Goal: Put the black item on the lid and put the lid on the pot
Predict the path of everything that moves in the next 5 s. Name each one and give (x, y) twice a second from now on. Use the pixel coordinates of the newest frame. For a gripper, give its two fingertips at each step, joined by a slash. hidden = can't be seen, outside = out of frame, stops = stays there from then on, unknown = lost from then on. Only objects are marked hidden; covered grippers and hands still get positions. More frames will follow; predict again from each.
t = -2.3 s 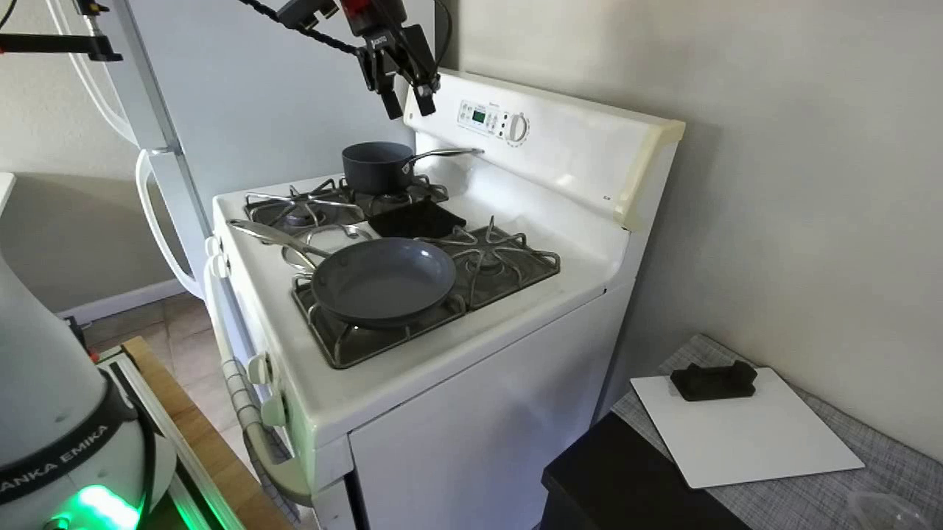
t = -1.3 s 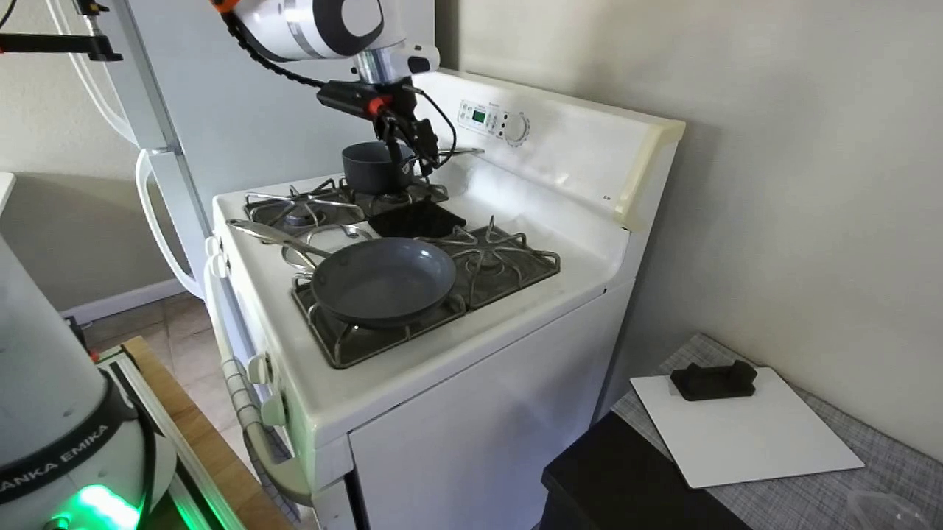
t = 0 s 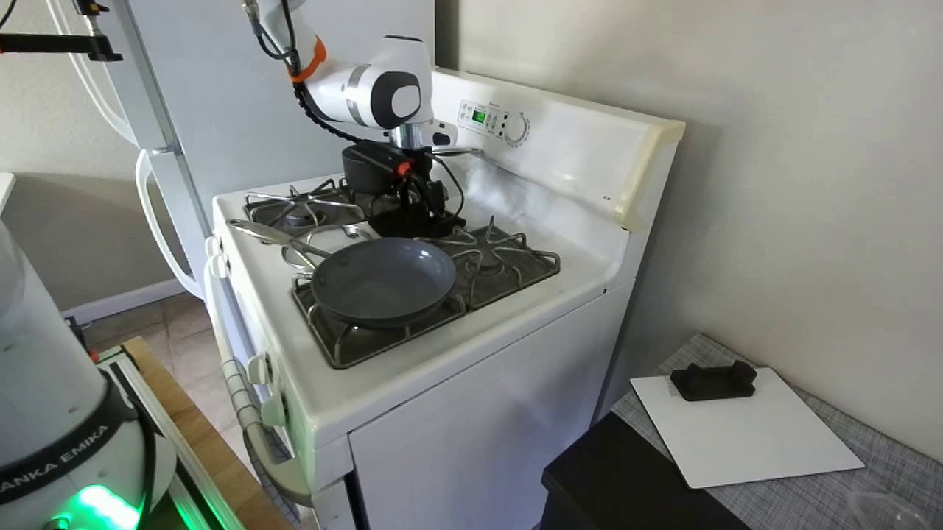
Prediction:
gripper: (432, 224)/(407, 210) (430, 230)/(406, 216) (429, 228)/(413, 219) (422, 221)/(420, 220) (435, 224)/(421, 217) (450, 225)/(424, 217) (445, 228)/(419, 223) (440, 234)/(424, 231) (433, 235)/(433, 235) (433, 233)/(433, 233) (436, 218)/(436, 218)

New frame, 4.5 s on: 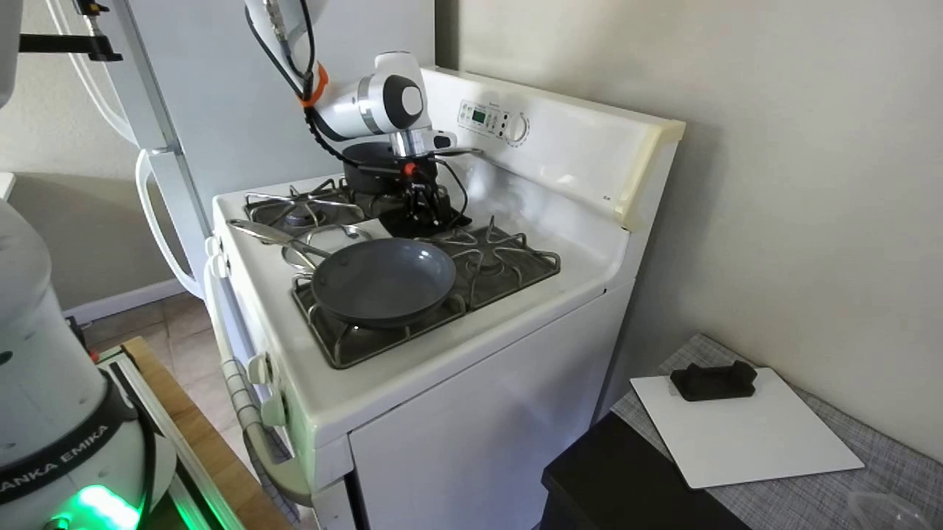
black pot holder: (424, 221) (426, 219) (426, 219) (426, 219) (426, 219) (426, 219) (428, 219) (429, 218) (423, 216) (403, 212) (384, 207)
gripper: (433, 234)/(433, 234) (436, 219)/(436, 219) (444, 208)/(433, 204) (449, 208)/(426, 197) (449, 210)/(426, 199) (447, 216)/(424, 205) (446, 216)/(428, 208) (444, 212)/(439, 210) (441, 211)/(440, 211) (429, 209)/(428, 208) (407, 199)/(406, 199)

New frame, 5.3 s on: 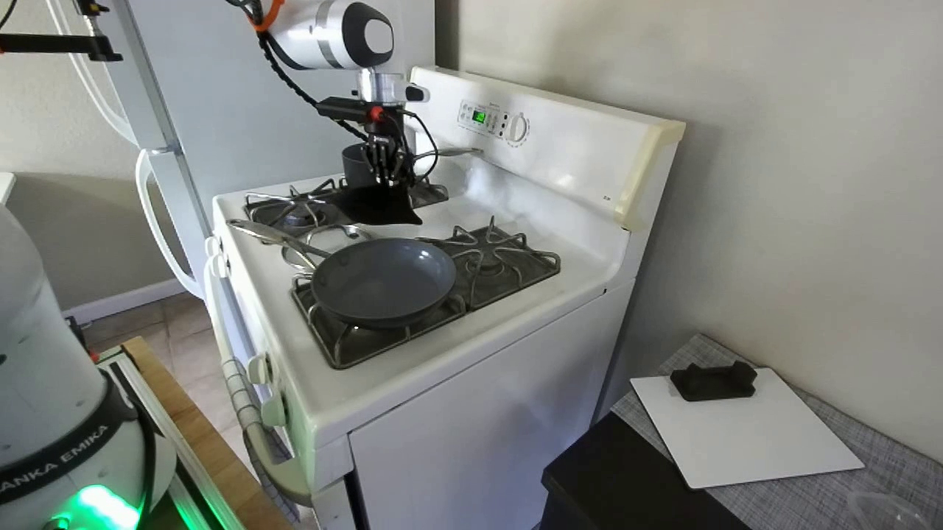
black pot holder: (374, 205) (354, 211) (333, 216) (334, 221) (334, 228) stops
gripper: (391, 197)/(389, 196) (359, 205)/(357, 204) (351, 207)/(349, 206) (354, 209)/(352, 208) (358, 215)/(343, 207) (356, 219)/(333, 207) (341, 228)/(318, 217) (338, 230)/(316, 219) (335, 236)/(315, 225) (327, 240)/(321, 236) (328, 239)/(324, 237)

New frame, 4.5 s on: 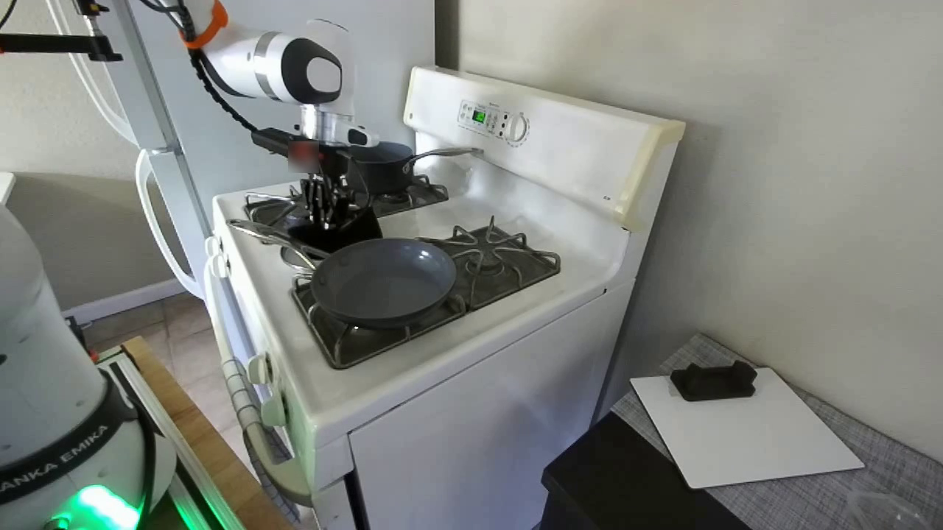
black pot holder: (336, 228) (338, 229) (343, 230) (344, 230) (344, 229) (344, 228) (350, 228) (356, 225) (357, 216) (357, 203) (360, 190)
glass lid with metal handle: (326, 249) (328, 249) (334, 248) (336, 247) (336, 247) (337, 245) (342, 243) (349, 238) (350, 228) (349, 215) (353, 202)
gripper: (327, 240)/(321, 236) (328, 239)/(323, 237) (333, 237)/(328, 234) (338, 240)/(323, 231) (332, 239)/(327, 236) (333, 239)/(328, 235) (339, 236)/(335, 232) (346, 232)/(341, 227) (344, 223)/(339, 218) (345, 207)/(340, 203) (350, 198)/(344, 194)

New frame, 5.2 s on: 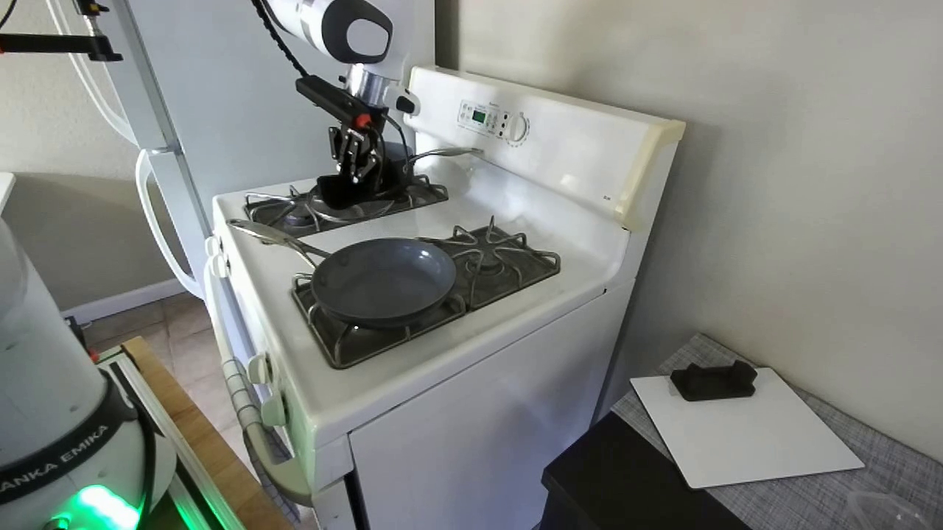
black pot holder: (361, 184) (361, 150) (365, 138) (369, 131) (374, 125) (380, 130) (383, 134) stops
glass lid with metal handle: (355, 197) (359, 164) (362, 152) (365, 145) (368, 138) (376, 143) (378, 146) stops
gripper: (351, 192)/(345, 188) (353, 158)/(347, 154) (353, 133)/(347, 129) (364, 127)/(359, 123) (367, 129)/(362, 125) (374, 136)/(370, 133) (377, 139)/(373, 136) (377, 142)/(373, 139) (377, 143)/(374, 141) (378, 144)/(372, 140) (384, 140)/(369, 130)

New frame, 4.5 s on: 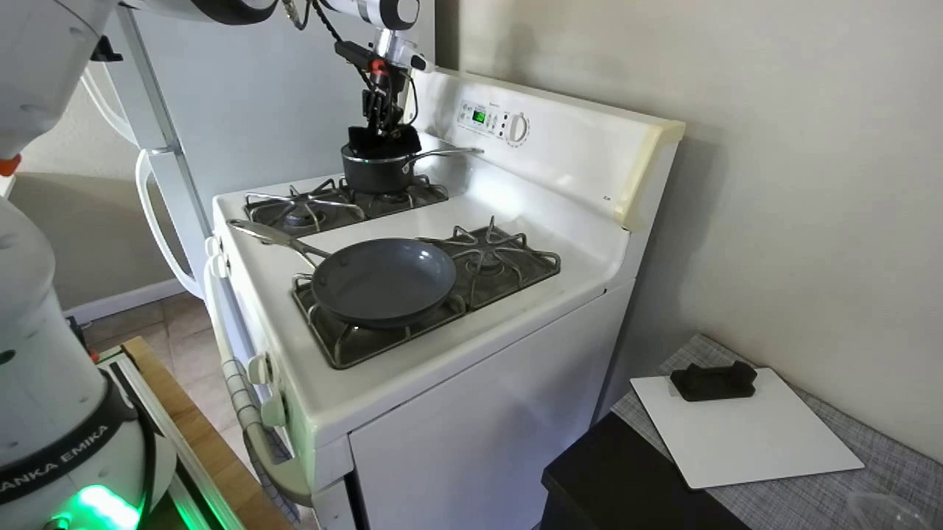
black pot holder: (385, 141) (385, 141) (385, 141) (385, 141) (385, 138) (385, 134) (390, 119) (402, 149) (413, 179) (422, 205) (422, 213)
gripper: (378, 144)/(373, 141) (384, 140)/(369, 130) (379, 139)/(374, 136) (382, 139)/(373, 133) (379, 132)/(376, 130) (379, 127)/(379, 126) (383, 111)/(383, 110) (403, 125)/(403, 125) (412, 162)/(411, 162) (415, 185)/(403, 181) (413, 144)/(383, 135)

